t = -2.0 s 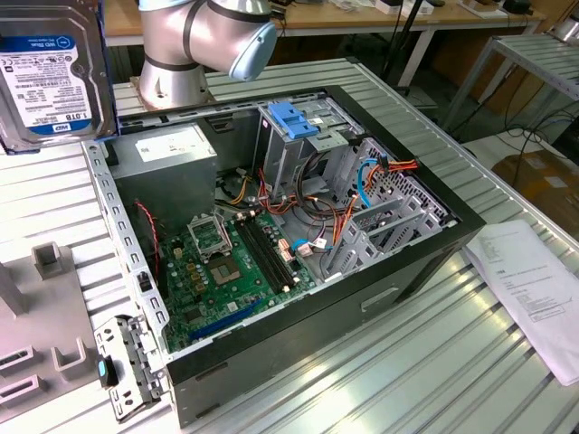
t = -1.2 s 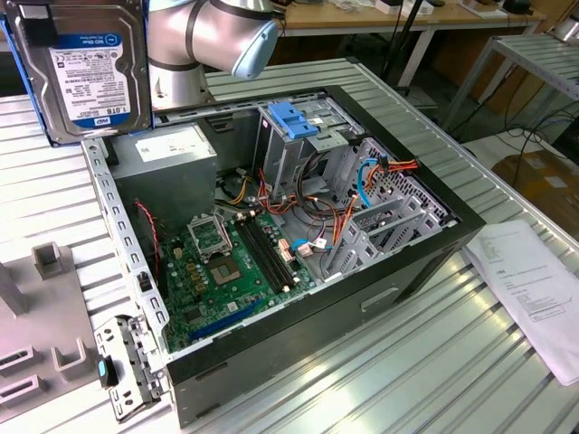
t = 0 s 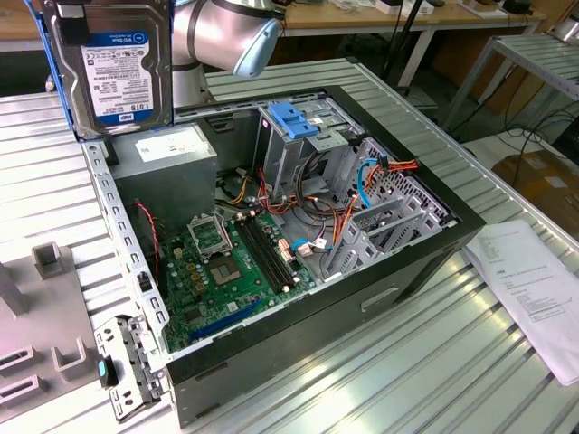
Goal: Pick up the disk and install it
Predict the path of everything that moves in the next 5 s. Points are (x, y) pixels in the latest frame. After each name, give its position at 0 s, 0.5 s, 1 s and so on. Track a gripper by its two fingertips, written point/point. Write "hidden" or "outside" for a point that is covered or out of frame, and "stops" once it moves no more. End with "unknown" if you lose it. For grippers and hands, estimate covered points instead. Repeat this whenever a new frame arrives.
hard disk in blue caddy: (109, 62) (120, 61) (134, 60) (148, 59) (155, 58) (162, 58) (170, 58) (174, 58) (178, 57) (181, 57) (185, 57)
gripper: (74, 32)/(81, 48) (87, 31)/(94, 47) (107, 30)/(116, 45) (118, 29)/(126, 44) (129, 28)/(137, 43) (134, 28)/(143, 43) (140, 28)/(149, 42) (144, 28)/(153, 42) (148, 27)/(157, 41) (151, 27)/(161, 41) (155, 27)/(165, 41)

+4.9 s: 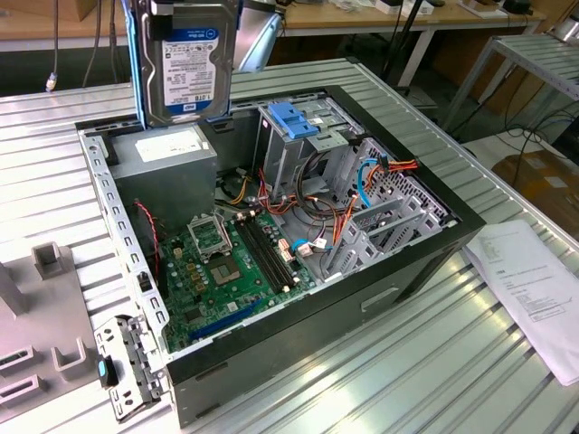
hard disk in blue caddy: (185, 57) (188, 57) (192, 56) (195, 56) (198, 57) (201, 58) (203, 60) (206, 63) (208, 65) (210, 66) (213, 68)
gripper: (155, 27)/(164, 41) (159, 27)/(168, 40) (163, 26)/(173, 40) (167, 26)/(176, 40) (170, 26)/(180, 40) (172, 29)/(182, 43) (175, 31)/(184, 45) (176, 33)/(186, 47) (179, 35)/(189, 50) (181, 37)/(191, 51) (183, 39)/(194, 53)

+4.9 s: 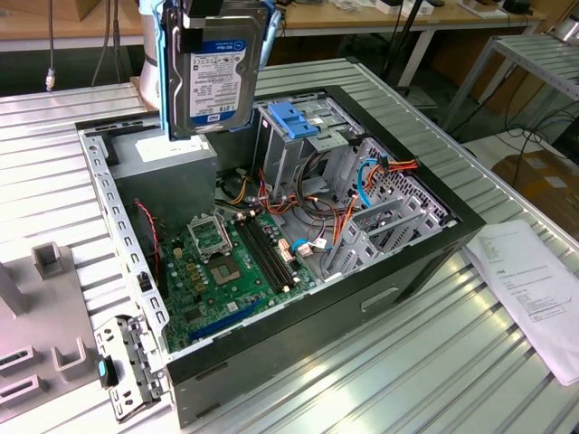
hard disk in blue caddy: (213, 68) (213, 68) (214, 68) (214, 69) (217, 73) (220, 78) (230, 86) (241, 94) (251, 102) (261, 109) (275, 117)
gripper: (183, 38)/(193, 53) (183, 39)/(194, 53) (183, 39)/(194, 53) (184, 39)/(194, 54) (186, 42)/(196, 56) (191, 48)/(201, 63) (200, 60)/(211, 76) (209, 71)/(221, 87) (222, 76)/(235, 93) (234, 83)/(247, 100) (248, 90)/(262, 108)

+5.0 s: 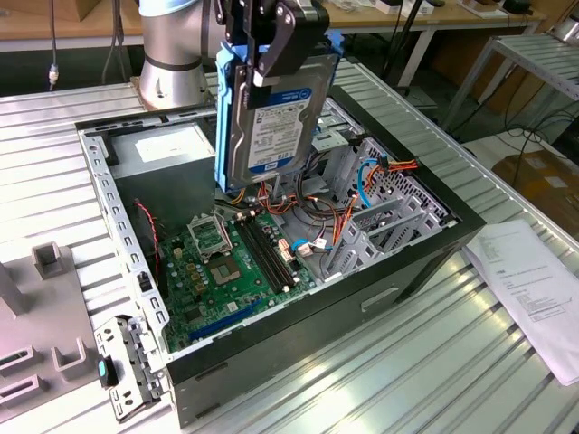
hard disk in blue caddy: (275, 117) (291, 121) (306, 126) (319, 129) (329, 133) (340, 139) (350, 145) (360, 149) (371, 151) (385, 150) (398, 148)
gripper: (248, 90)/(262, 108) (265, 94)/(279, 112) (282, 96)/(297, 113) (295, 102)/(310, 120) (309, 106)/(324, 124) (322, 112)/(338, 130) (332, 118)/(349, 136) (345, 123)/(362, 141) (358, 124)/(375, 142) (373, 124)/(391, 142) (389, 122)/(406, 139)

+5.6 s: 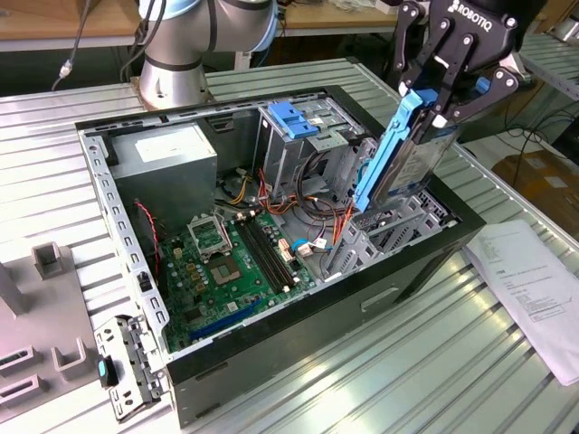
hard disk in blue caddy: (413, 146) (414, 151) (414, 154) (412, 160) (410, 164) (409, 168) (408, 171) (407, 173) stops
gripper: (406, 121)/(423, 137) (406, 126)/(423, 142) (405, 130)/(422, 146) (404, 135)/(420, 151) (403, 140)/(418, 156) (402, 144)/(418, 160) (401, 147)/(417, 163) (400, 149)/(416, 165) (398, 153)/(413, 169) stops

